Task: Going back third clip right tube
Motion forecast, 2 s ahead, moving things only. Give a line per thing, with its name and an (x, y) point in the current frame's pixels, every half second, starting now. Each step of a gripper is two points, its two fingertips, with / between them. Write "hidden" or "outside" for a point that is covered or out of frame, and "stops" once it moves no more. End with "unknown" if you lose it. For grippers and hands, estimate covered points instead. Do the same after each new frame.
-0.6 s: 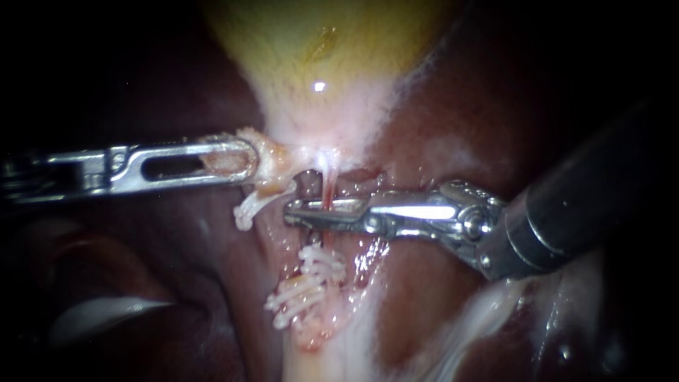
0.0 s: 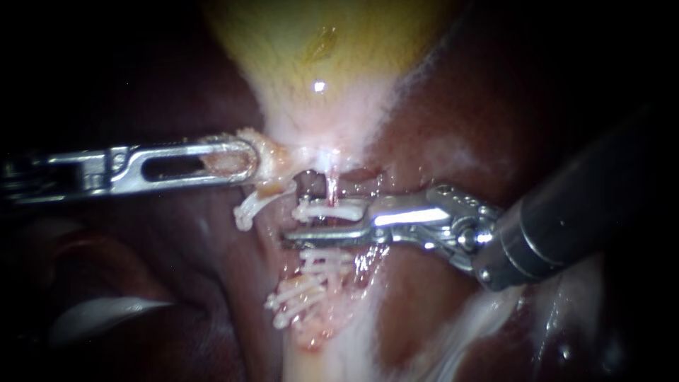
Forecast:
white plastic clip: (260, 204) (260, 204) (260, 204) (266, 207) (280, 214)
pale cut duct stump: (258, 157) (258, 157) (258, 157) (266, 161) (286, 171)
left gripper: (258, 161)/(262, 152) (258, 161)/(262, 152) (258, 161)/(262, 152) (268, 164)/(271, 155) (294, 172)/(294, 165)
right gripper: (298, 202)/(283, 238) (321, 195)/(306, 241) (370, 181)/(364, 242) (408, 176)/(409, 246) (414, 179)/(415, 250)

